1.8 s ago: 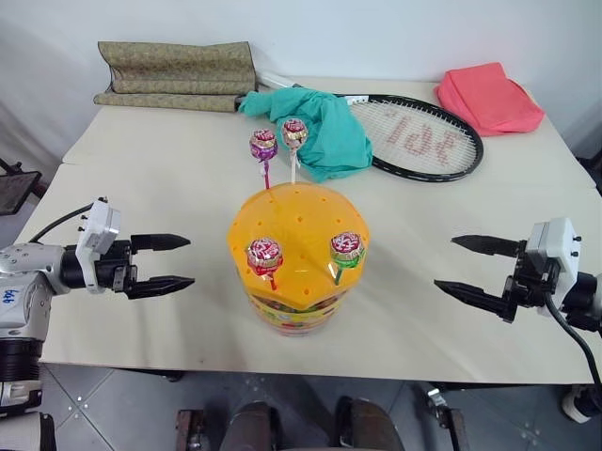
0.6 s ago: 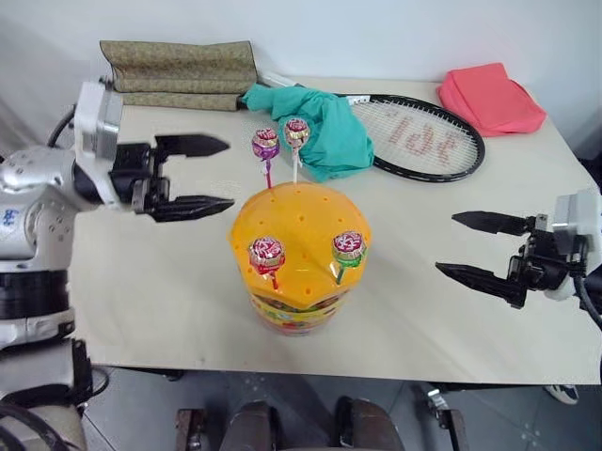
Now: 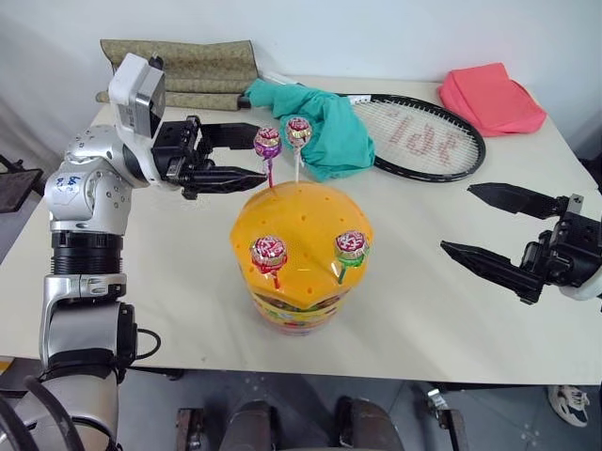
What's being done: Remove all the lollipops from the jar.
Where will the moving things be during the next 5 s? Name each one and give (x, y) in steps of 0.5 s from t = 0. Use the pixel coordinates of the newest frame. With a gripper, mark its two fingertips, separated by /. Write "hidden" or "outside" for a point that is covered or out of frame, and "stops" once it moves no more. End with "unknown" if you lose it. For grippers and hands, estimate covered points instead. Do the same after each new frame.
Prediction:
purple lollipop: (268, 153) (274, 134) (203, 66) (148, 229) (131, 249) (136, 247) hidden hidden hidden hidden (136, 247)
white-stick lollipop: (298, 143) (301, 140) (295, 141) (298, 138) (301, 138) (309, 137) (306, 136) (309, 125) (289, 71) (244, 135) (193, 230)
red lollipop: (270, 258) (269, 251) (265, 254) (266, 252) (269, 251) (277, 248) (273, 249) (280, 223) (266, 240) (262, 246) (262, 245)
green lollipop: (350, 253) (349, 250) (345, 250) (348, 248) (350, 248) (358, 247) (354, 247) (358, 224) (347, 244) (344, 249) (344, 248)
left gripper: (266, 133)/(267, 177) (272, 137)/(273, 144) (202, 68)/(205, 73) (150, 227)/(148, 232) (150, 228)/(148, 232) (201, 148)/(222, 174) (317, 128)/(314, 168) (341, 126)/(338, 144) (320, 75)/(320, 82) (262, 137)/(263, 142) (198, 231)/(198, 236)
right gripper: (467, 188)/(440, 243) (476, 182)/(447, 236) (476, 182)/(451, 236) (468, 192)/(453, 248) (460, 187)/(447, 242) (469, 181)/(454, 241) (497, 188)/(468, 246) (511, 190)/(477, 248) (507, 182)/(476, 241) (491, 178)/(465, 237) (473, 177)/(452, 234)

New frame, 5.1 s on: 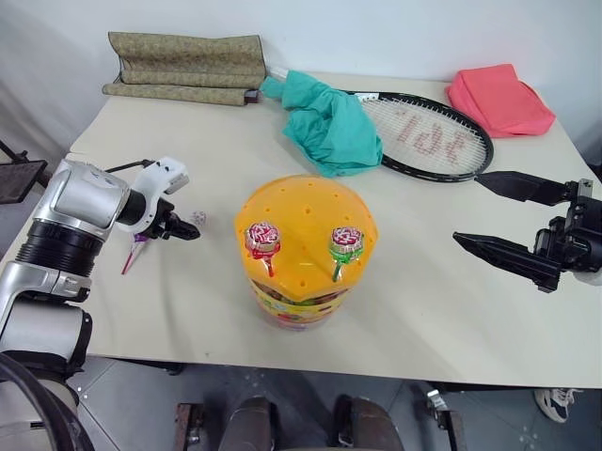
white-stick lollipop: (196, 221) (195, 216) (194, 211) hidden hidden hidden hidden (195, 210) (194, 210) (191, 210) (189, 210)
red lollipop: (263, 244) (264, 243) (265, 242) (272, 247) (275, 247) (276, 250) (271, 223) (225, 140) (137, 189) (91, 215) (100, 223)
green lollipop: (345, 248) (345, 247) (345, 245) (357, 251) (358, 252) (356, 249) (356, 245) (352, 245) (354, 250) (346, 251) (344, 250)
left gripper: (198, 230)/(200, 236) (224, 199)/(219, 230) (251, 168)/(238, 225) (285, 192)/(260, 260) (292, 216)/(258, 291) (295, 256)/(274, 296) (291, 246)/(288, 254) (240, 159)/(241, 166) (144, 200)/(143, 204) (113, 209)/(114, 218) (167, 167)/(177, 197)
right gripper: (473, 178)/(452, 235) (477, 199)/(469, 270) (480, 221)/(485, 306) (462, 240)/(475, 334) (457, 239)/(469, 330) (457, 230)/(468, 320) (458, 221)/(472, 314) (444, 215)/(460, 300) (432, 213)/(448, 294) (423, 214)/(438, 293) (417, 216)/(428, 297)

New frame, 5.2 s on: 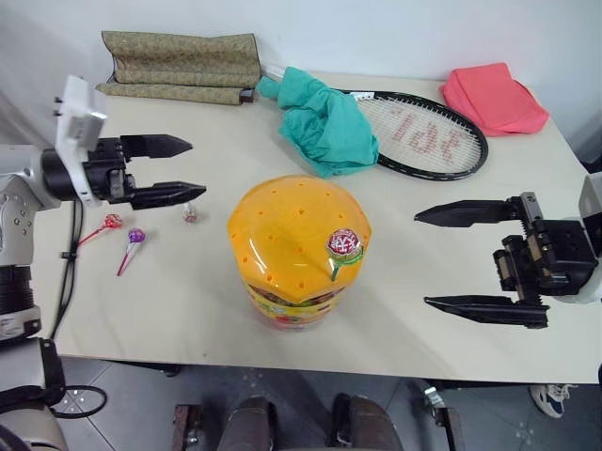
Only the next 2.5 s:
green lollipop: (343, 250) (340, 250) (342, 253) (349, 256) (398, 182) (446, 160)
left gripper: (193, 147)/(207, 188) (202, 171)/(189, 234) (214, 217)/(186, 291) (216, 223)/(188, 300) (206, 221)/(181, 296) (189, 219)/(169, 289)
right gripper: (414, 217)/(423, 299) (358, 224)/(372, 307) (328, 241)/(343, 303) (335, 260)/(333, 273) (386, 193)/(383, 201) (440, 172)/(438, 177)

